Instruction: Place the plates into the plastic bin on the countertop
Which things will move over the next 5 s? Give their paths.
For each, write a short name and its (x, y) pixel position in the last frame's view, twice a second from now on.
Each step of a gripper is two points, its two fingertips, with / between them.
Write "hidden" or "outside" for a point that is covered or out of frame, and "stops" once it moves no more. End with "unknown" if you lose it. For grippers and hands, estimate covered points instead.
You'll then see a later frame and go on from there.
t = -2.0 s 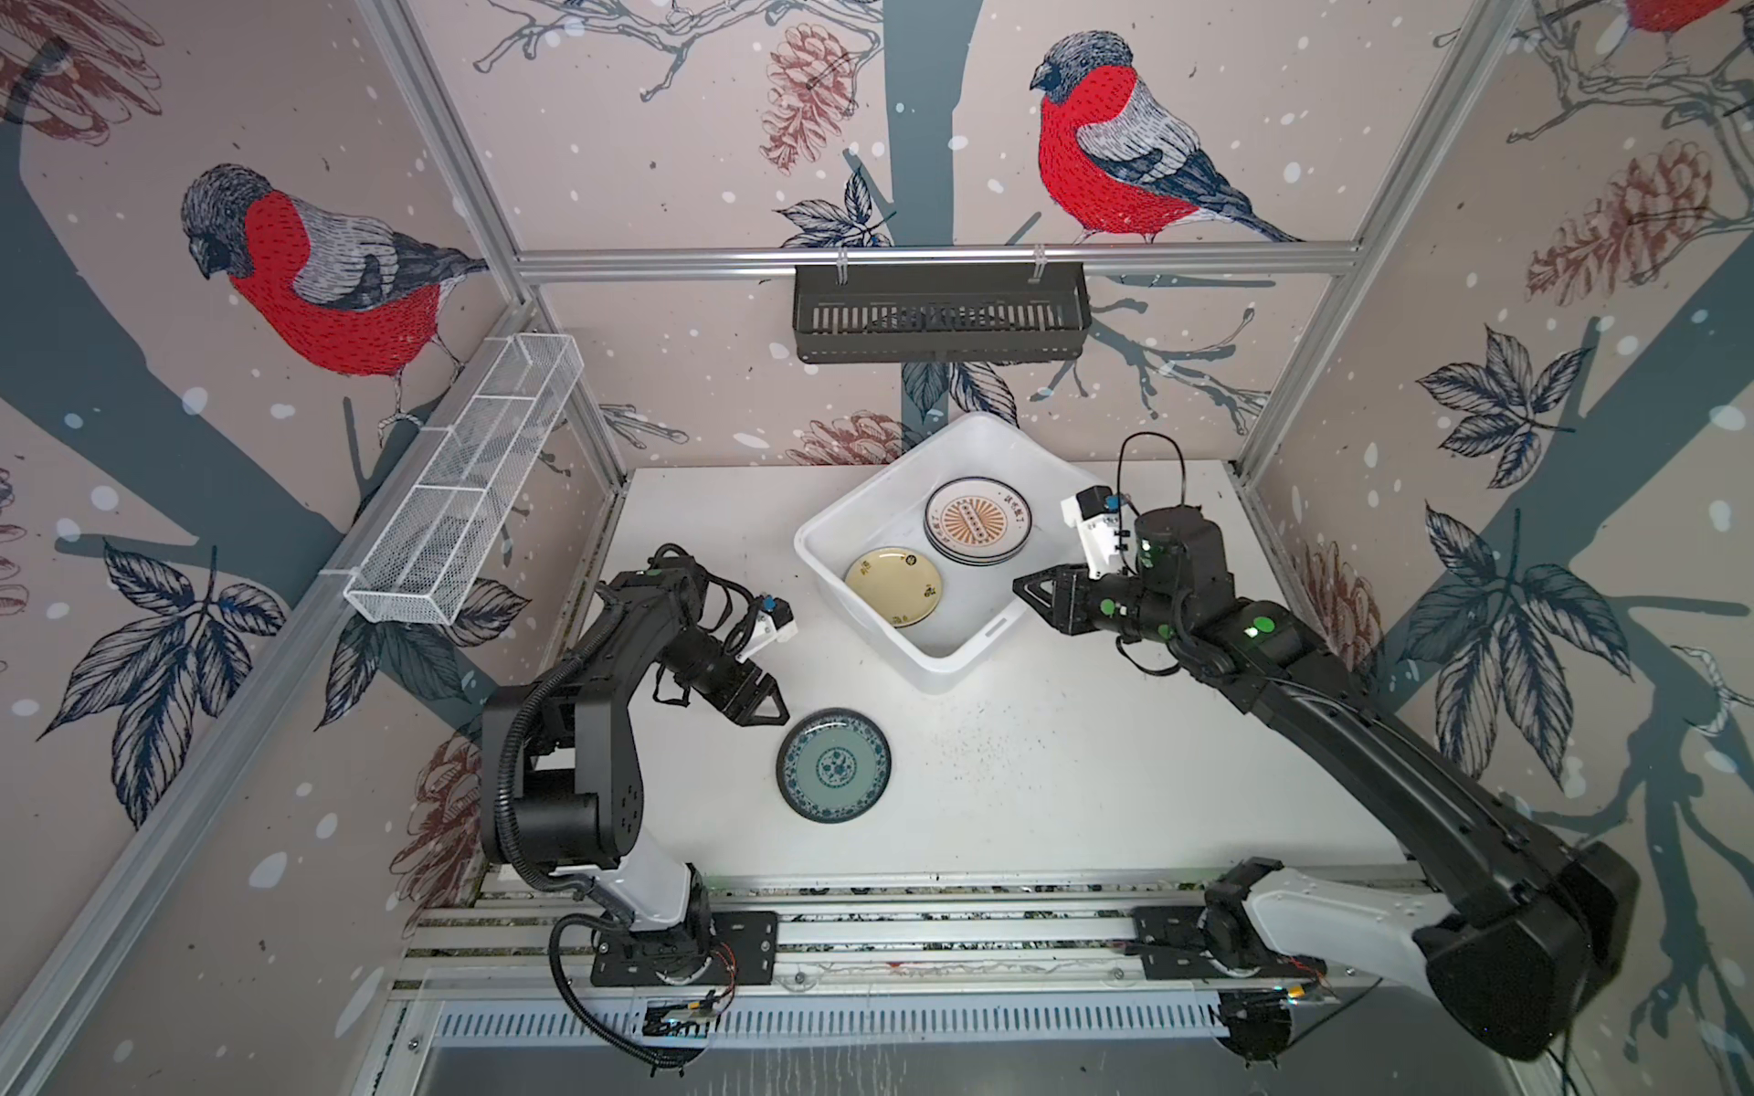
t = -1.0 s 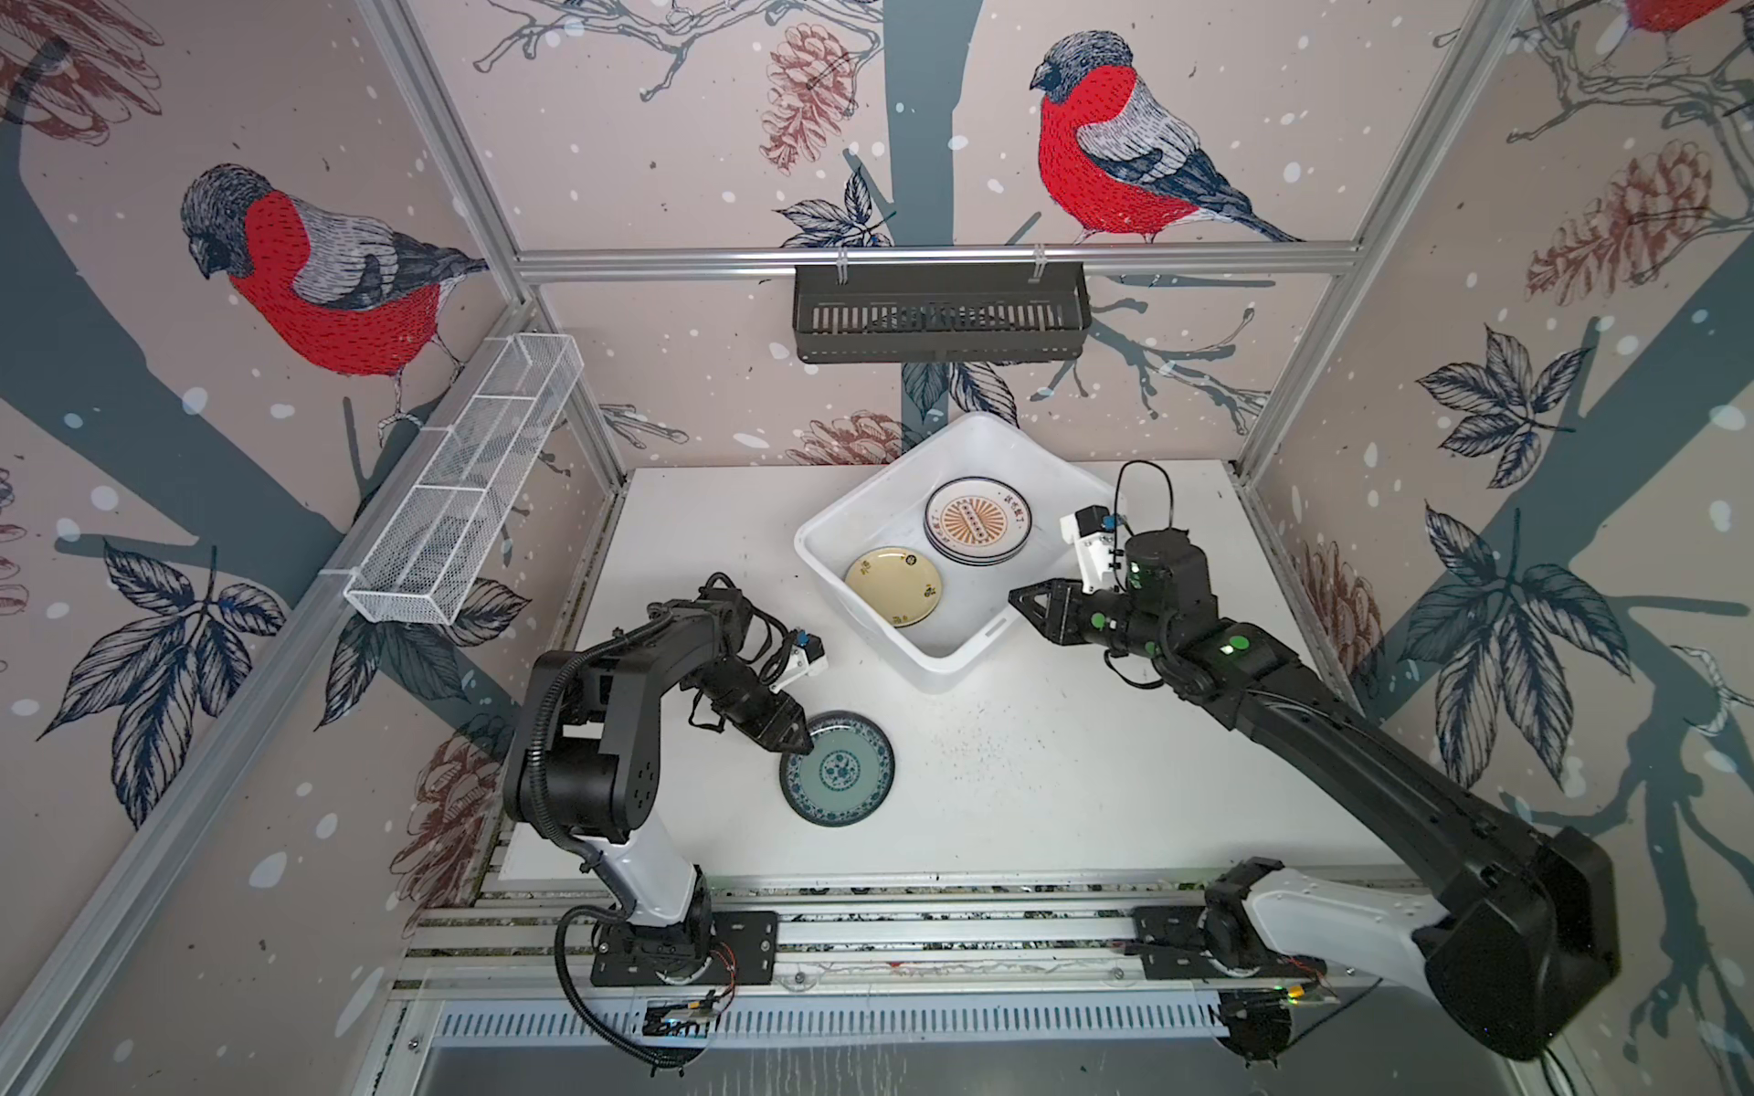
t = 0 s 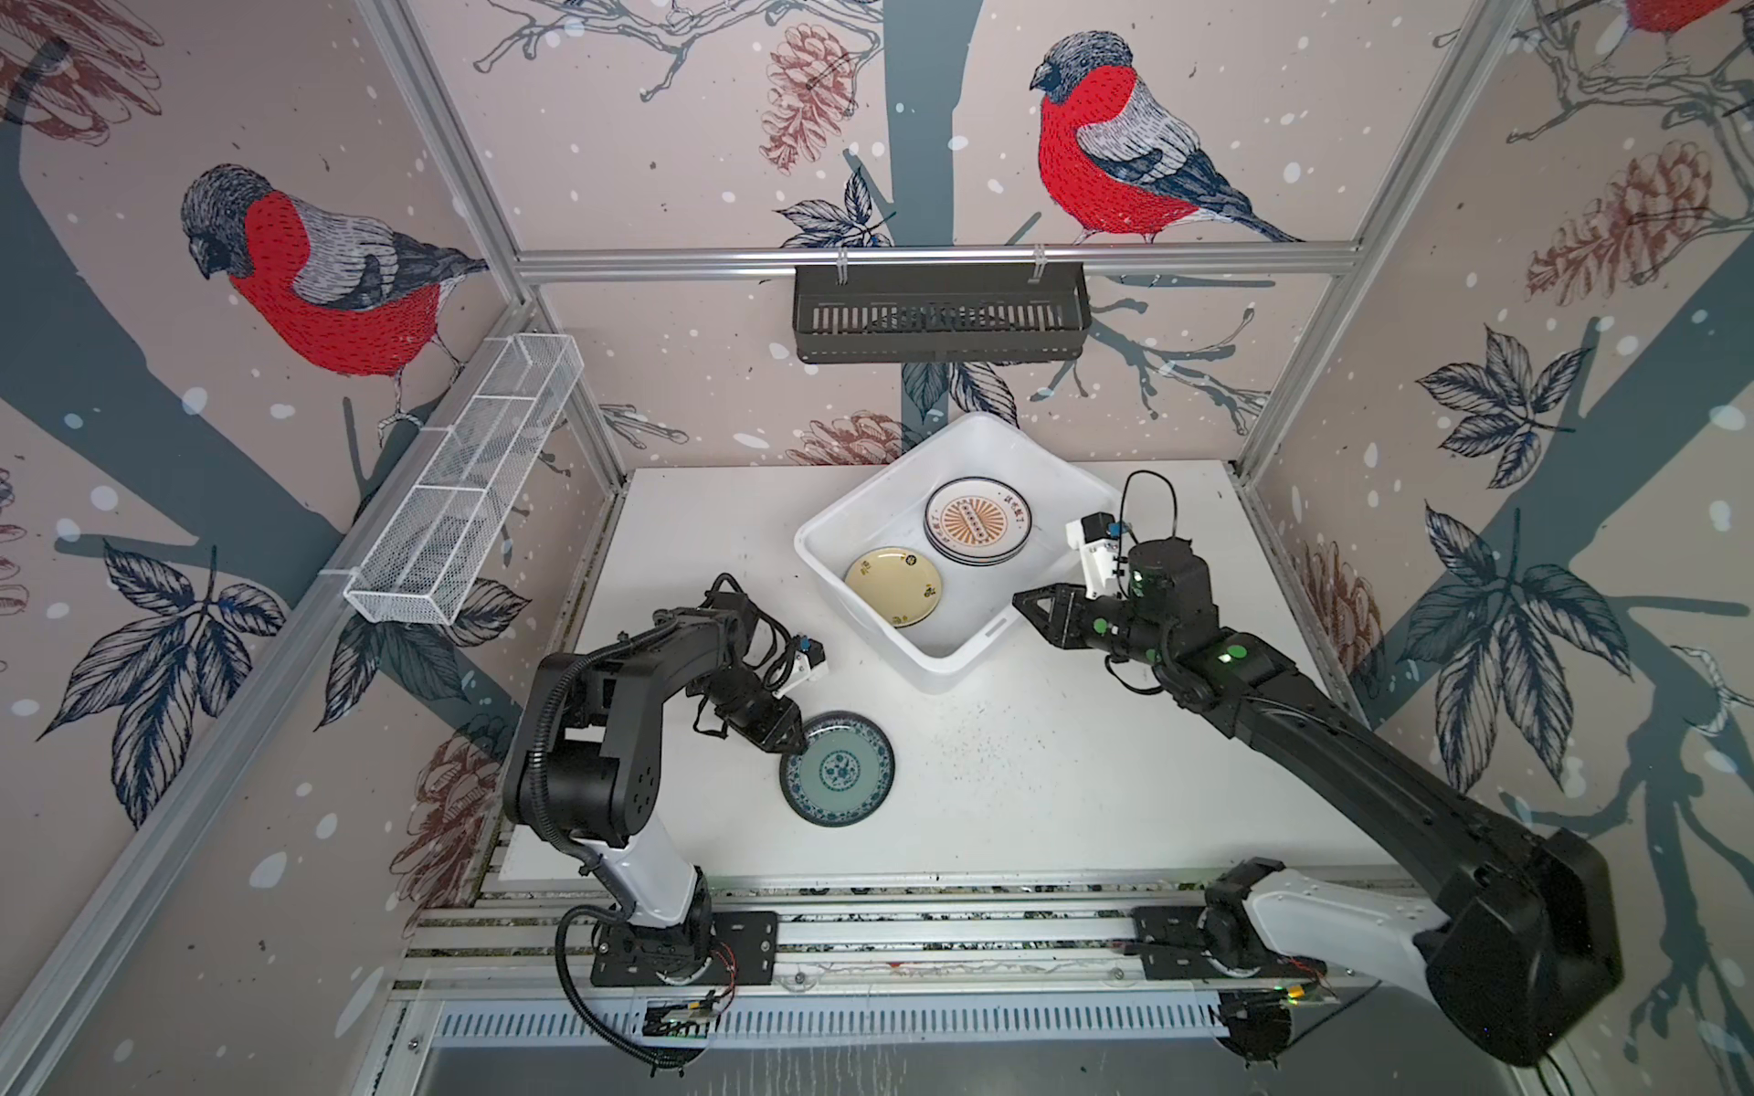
blue-green patterned plate: (836, 767) (838, 771) (836, 778) (833, 770) (814, 741) (803, 727) (803, 707) (801, 700) (802, 692) (805, 683) (811, 671)
robot's left gripper: (794, 745)/(804, 752) (795, 746)/(801, 750) (799, 744)/(802, 746) (796, 733)/(798, 735) (775, 705)/(777, 707) (768, 693)/(770, 694) (766, 668)/(768, 670) (761, 654)/(763, 656) (764, 646)/(766, 647) stops
robot's right gripper: (1016, 599)/(1026, 599) (1019, 600)/(1029, 600) (1021, 598)/(1031, 599) (1019, 592)/(1029, 593) (992, 585)/(1002, 586) (949, 596)/(959, 595) (897, 625)/(909, 621) (868, 656)/(880, 650) (848, 663)/(862, 657) stops

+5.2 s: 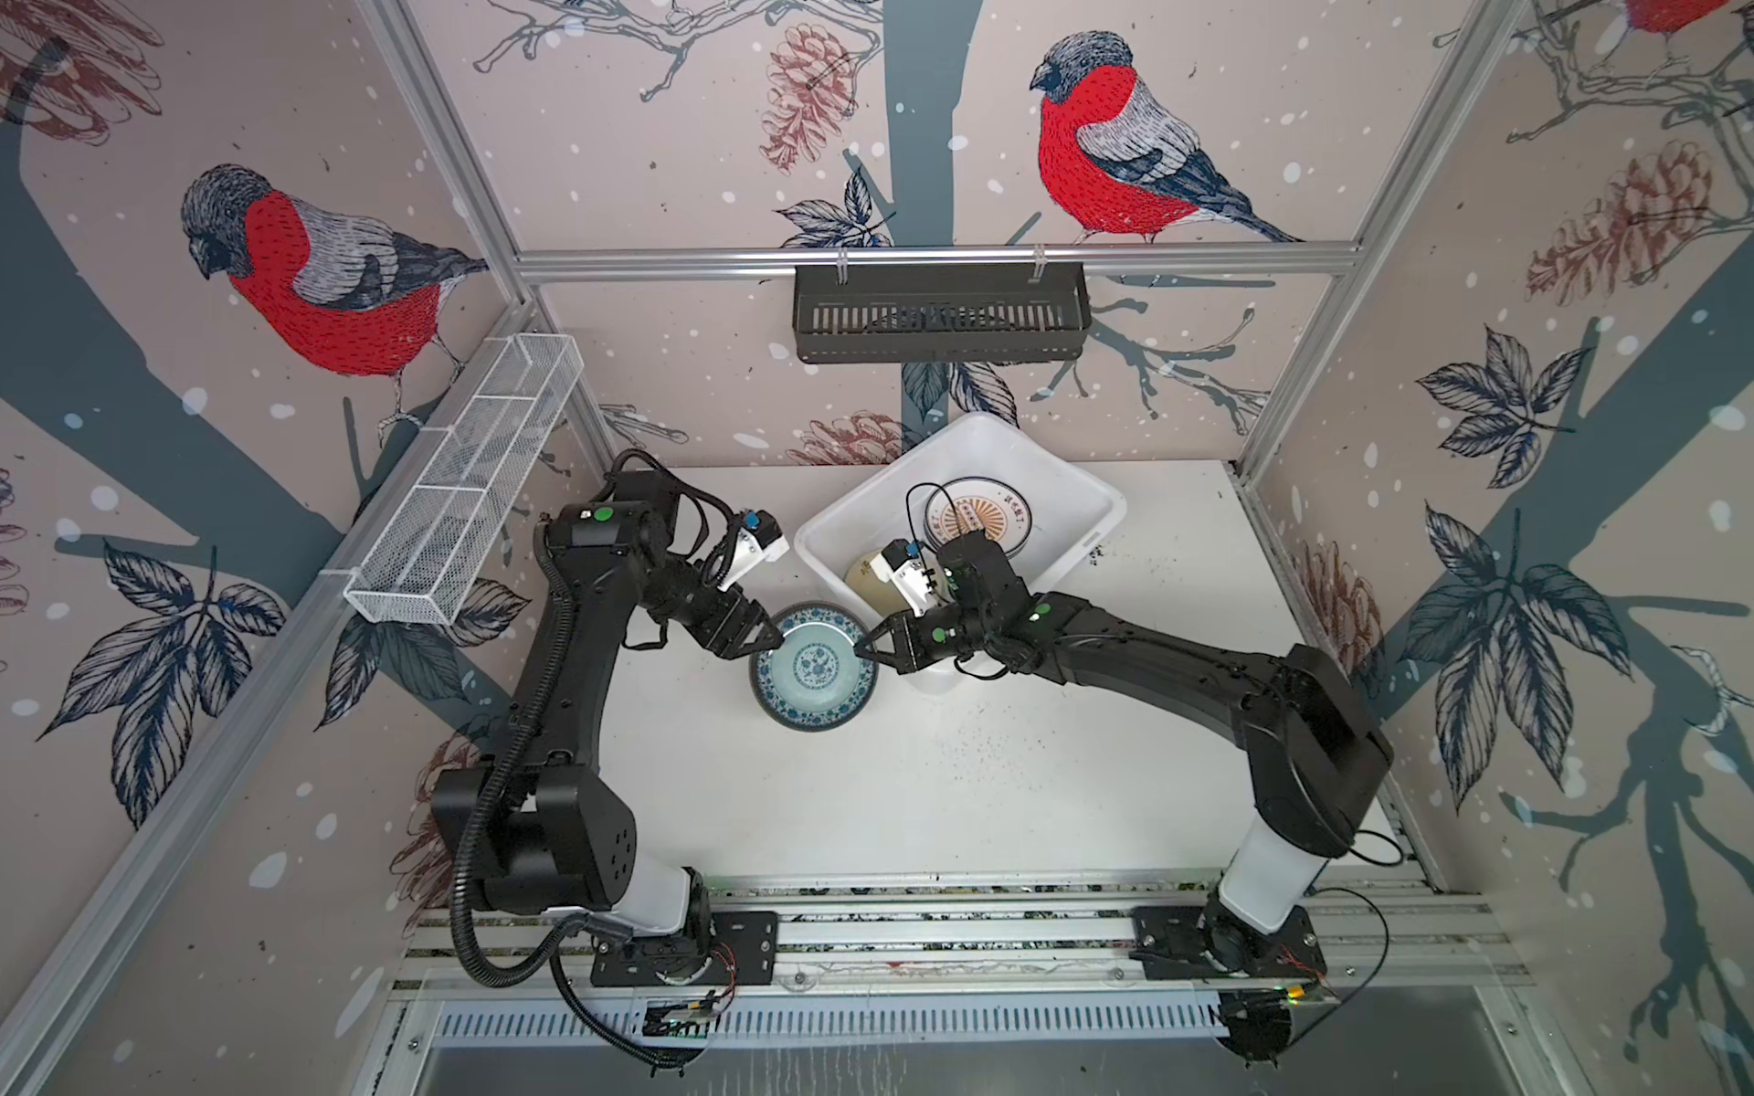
blue-green patterned plate: (814, 666) (887, 607) (965, 548) (957, 512) (947, 502) (924, 537) (910, 567) (905, 577) stops
robot's left gripper: (753, 616)/(780, 642) (776, 537)/(813, 566) (763, 498)/(813, 526) (748, 472)/(805, 498) (704, 451)/(769, 481) (703, 433)/(767, 456) (709, 424)/(774, 444) (723, 437)/(785, 456) stops
robot's right gripper: (858, 647)/(860, 647) (939, 570)/(941, 570) (1009, 545)/(1011, 545) (998, 508)/(1000, 508) (982, 493)/(984, 492) (961, 528)/(963, 528) (943, 556)/(945, 556) (938, 568)/(940, 568) stops

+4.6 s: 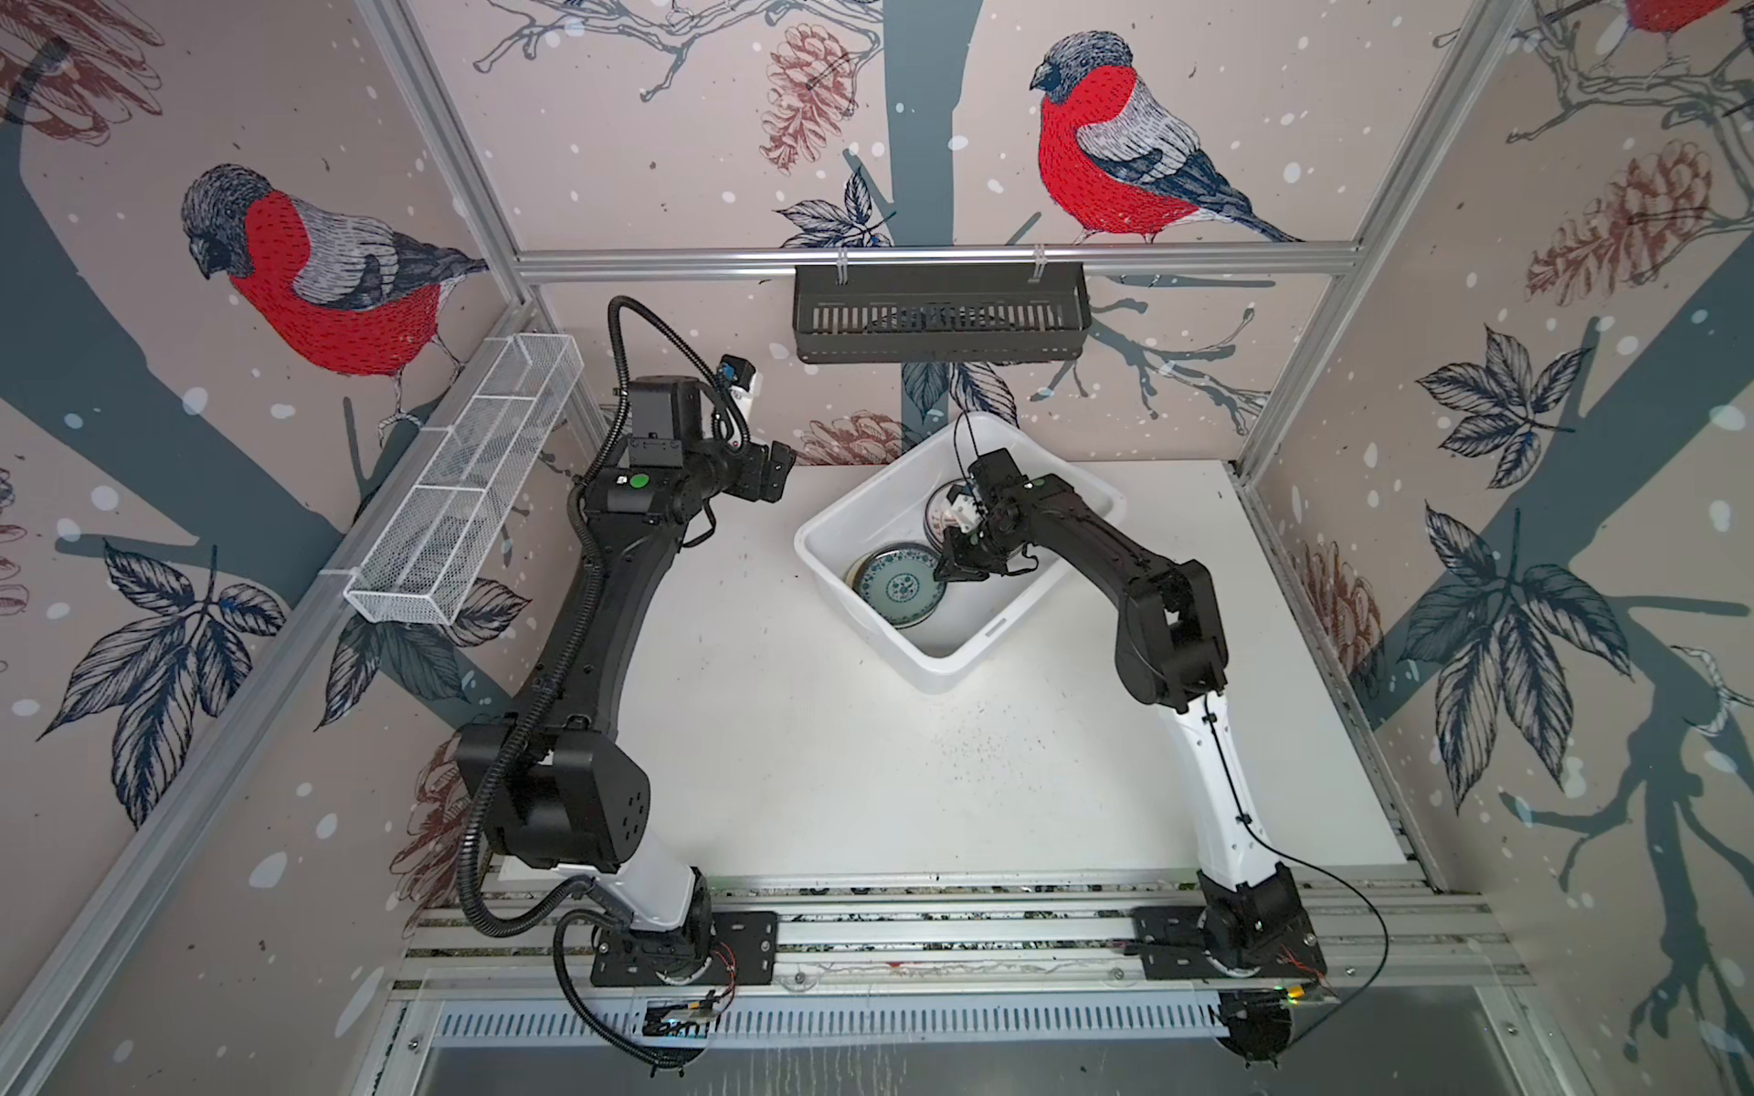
robot's left gripper: (731, 437)/(791, 455) (734, 440)/(793, 458) (734, 446)/(793, 462) (731, 452)/(789, 467) (729, 454)/(787, 468) (729, 455)/(786, 469) (686, 449)/(753, 459) (664, 483)/(735, 485) (674, 599)/(745, 599) (664, 636)/(734, 631) (666, 654)/(734, 645)
robot's right gripper: (933, 577)/(939, 578) (932, 577)/(941, 579) (934, 571)/(944, 573) (937, 578)/(944, 578) (933, 584)/(938, 584) (933, 577)/(942, 578) (975, 476)/(986, 478) (1032, 461)/(1047, 465) (1091, 475)/(1151, 489) (1146, 545)/(1217, 557) (1188, 595)/(1260, 618)

